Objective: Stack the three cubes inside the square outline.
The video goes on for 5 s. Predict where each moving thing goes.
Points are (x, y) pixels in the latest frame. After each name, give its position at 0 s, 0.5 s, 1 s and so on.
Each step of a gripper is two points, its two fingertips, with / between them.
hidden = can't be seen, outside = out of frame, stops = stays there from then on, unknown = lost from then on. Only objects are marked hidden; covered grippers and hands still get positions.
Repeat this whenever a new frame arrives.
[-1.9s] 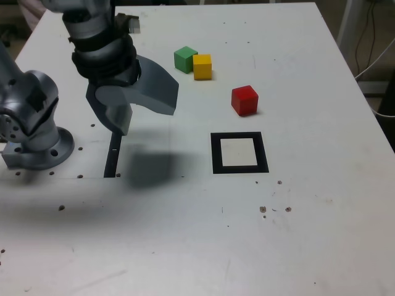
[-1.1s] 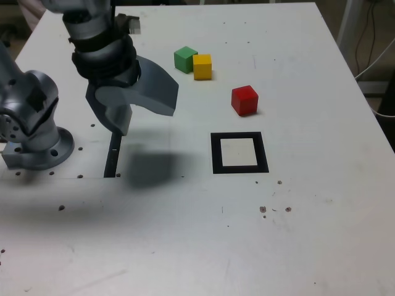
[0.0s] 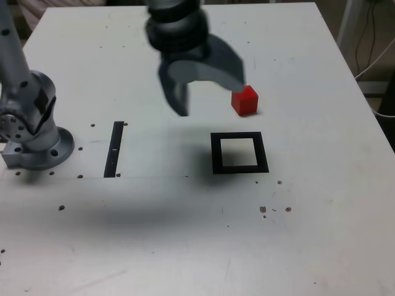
red cube: (244, 101) (244, 101) (244, 101) (244, 101) (244, 101) (240, 100) (235, 99) (233, 96) (233, 125) (234, 136) (237, 140)
gripper: (244, 103)/(187, 107) (267, 103)/(215, 109) (263, 98)/(219, 103) (261, 101)/(223, 106) (253, 100)/(229, 102) (246, 105)/(228, 106) (241, 102)/(229, 102) (237, 101)/(222, 100) (240, 129)/(225, 129) (244, 140)/(226, 139) (250, 145)/(228, 145)

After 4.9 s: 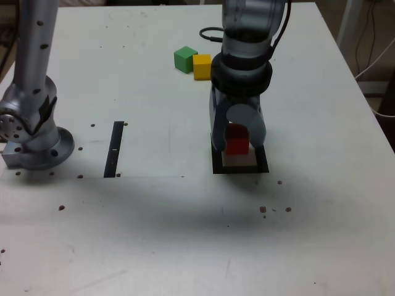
red cube: (237, 139) (238, 144) (238, 147) stops
yellow cube: (202, 67) (202, 67) (202, 67) (202, 67) (202, 67) (202, 67) (203, 67) (205, 67) (207, 67) (209, 66) (212, 71)
gripper: (248, 143)/(228, 143) (267, 150)/(227, 147) (270, 141)/(217, 138) (253, 78)/(200, 80) (233, 55)/(186, 56) (227, 59)/(186, 59) (233, 69)/(194, 70) (230, 78)/(197, 77) (224, 80)/(199, 79) (214, 76)/(202, 76) (217, 63)/(204, 64)

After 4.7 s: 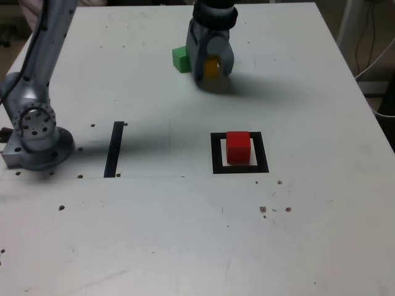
yellow cube: (209, 66) (214, 74) (218, 81) (228, 105) (230, 129) (236, 131) (235, 133) (237, 132) stops
gripper: (214, 75)/(202, 75) (221, 64)/(207, 64) (229, 93)/(212, 92) (240, 124)/(221, 123) (238, 147)/(220, 145) (243, 149)/(225, 147) (248, 151)/(224, 149) (280, 151)/(224, 145) (271, 139)/(215, 134) (243, 92)/(191, 88) (218, 48)/(173, 49)

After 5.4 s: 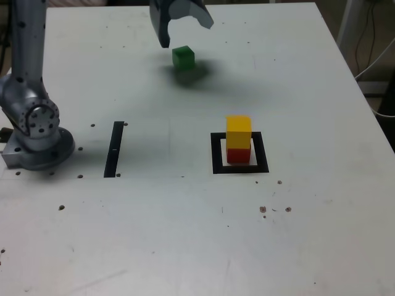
green cube: (183, 59) (183, 59) (183, 59) (183, 59) (185, 60) (208, 57) (220, 80) (229, 104) (236, 108) (238, 110) (237, 111)
gripper: (206, 37)/(166, 40) (198, 58)/(165, 58) (194, 64)/(170, 65) (183, 63)/(174, 63) (186, 62)/(178, 63) (215, 46)/(204, 46) (222, 88)/(210, 88) (234, 110)/(222, 109) (236, 113)/(225, 112) (244, 114)/(232, 113) (239, 115)/(228, 114)

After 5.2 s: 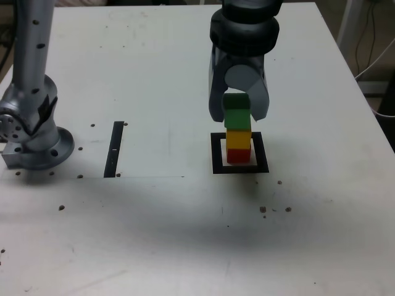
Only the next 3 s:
gripper: (239, 115)/(228, 115) (242, 118)/(227, 117) (283, 118)/(223, 113) (281, 112)/(221, 107) (250, 86)/(188, 82) (178, 117)/(121, 109) (140, 151)/(86, 138)

